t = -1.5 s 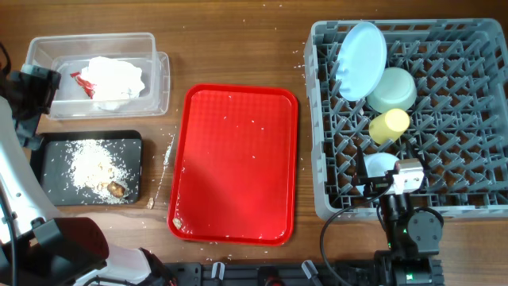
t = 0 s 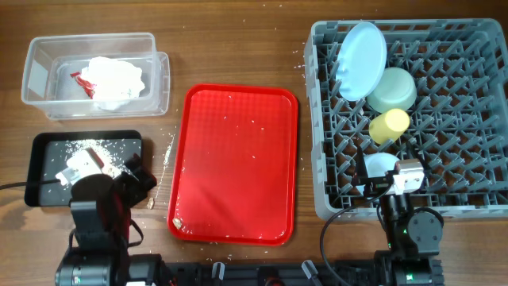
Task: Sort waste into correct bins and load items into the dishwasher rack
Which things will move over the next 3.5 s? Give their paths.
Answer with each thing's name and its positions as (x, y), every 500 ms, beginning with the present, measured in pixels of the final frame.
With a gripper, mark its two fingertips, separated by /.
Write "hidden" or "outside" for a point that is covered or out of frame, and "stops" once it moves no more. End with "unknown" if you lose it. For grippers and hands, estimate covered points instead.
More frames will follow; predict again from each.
robot's left gripper: (98, 180)/(136, 156) (114, 163)/(152, 148) (117, 155)/(155, 145) (119, 152)/(159, 145) (126, 154)/(166, 149) stops

